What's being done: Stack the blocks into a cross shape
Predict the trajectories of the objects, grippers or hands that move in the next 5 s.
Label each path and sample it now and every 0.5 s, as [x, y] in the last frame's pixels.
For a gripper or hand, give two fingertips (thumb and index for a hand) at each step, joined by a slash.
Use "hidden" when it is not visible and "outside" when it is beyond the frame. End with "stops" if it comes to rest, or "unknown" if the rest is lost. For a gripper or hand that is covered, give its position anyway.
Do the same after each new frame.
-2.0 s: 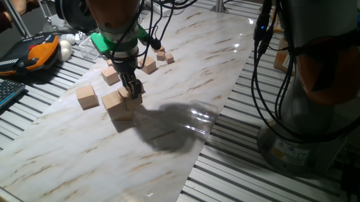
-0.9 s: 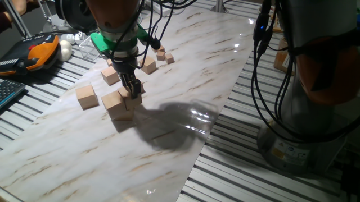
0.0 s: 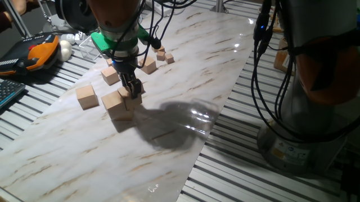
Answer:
large wooden cube: [130, 97] [130, 97] [130, 97] [130, 97] [130, 97] [130, 97] [140, 99] [155, 103] [158, 103] stops
large wooden cube: [114, 105] [114, 105] [114, 105] [114, 105] [114, 105] [114, 105] [116, 115] [120, 133] [120, 136] stops

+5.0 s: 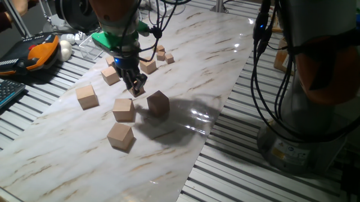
large wooden cube: [123, 109] [123, 109] [123, 109] [123, 109] [123, 109] [123, 109] [123, 109] [123, 110] [120, 110] [119, 111] [110, 111]
large wooden cube: [87, 97] [87, 97] [87, 97] [87, 97] [87, 97] [87, 97] [87, 97] [86, 96] [82, 95] [79, 95] [79, 95]
human hand: outside outside outside outside outside outside outside [78, 89]/[86, 96] [96, 96]/[106, 103] [110, 103]/[122, 108] [130, 100]/[143, 105]
gripper: [130, 87]/[136, 91] [134, 88]/[134, 88] [134, 88]/[134, 88] [135, 87]/[135, 87] [136, 84]/[136, 84] [138, 81]/[138, 81] [141, 77]/[141, 77] [140, 78]/[140, 78] [132, 80]/[132, 80] [126, 79]/[126, 79] [129, 77]/[129, 77]

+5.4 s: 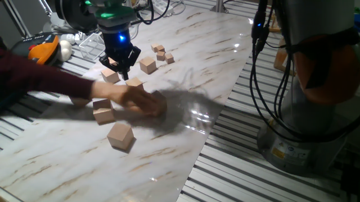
large wooden cube: [156, 104] [131, 126] [109, 151] [95, 153] [84, 155] [88, 153] [97, 147] stops
large wooden cube: [120, 136] [120, 136] [120, 136] [107, 139] [97, 141] [101, 140] [109, 133] stops
human hand: [146, 98]/[160, 103] [124, 116]/[139, 121] [105, 137]/[124, 140] [89, 139]/[101, 137] [77, 141]/[86, 137] [86, 141]/[102, 145] [94, 136]/[110, 138] [95, 135]/[112, 137] [95, 126]/[109, 129] [95, 114]/[106, 119] [96, 102]/[102, 109]

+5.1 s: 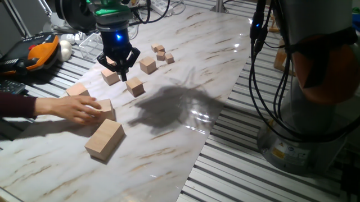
large wooden cube: [79, 95] [79, 95] [62, 113] [36, 132] stops
human hand: [96, 99]/[102, 107] [78, 84]/[87, 92] [53, 100]/[64, 108] [27, 123]/[39, 131] [1, 79]/[6, 85] outside outside outside outside outside outside
gripper: [123, 78]/[123, 78] [122, 79]/[122, 79] [123, 79]/[123, 79] [125, 77]/[125, 77] [123, 80]/[123, 80] [120, 83]/[120, 83] [117, 89]/[117, 89] [116, 106]/[116, 106] [111, 118]/[111, 118] [110, 118]/[110, 118] [110, 121]/[110, 121]

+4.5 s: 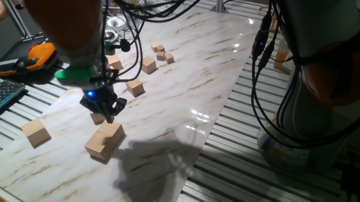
gripper: [110, 118]/[110, 118] [110, 121]/[110, 121] [110, 120]/[110, 120] [110, 119]/[110, 119] [108, 121]/[108, 121] [99, 122]/[108, 124] [93, 128]/[107, 133] [86, 128]/[109, 134] [87, 126]/[111, 135] [89, 127]/[112, 136] [90, 129]/[113, 138]

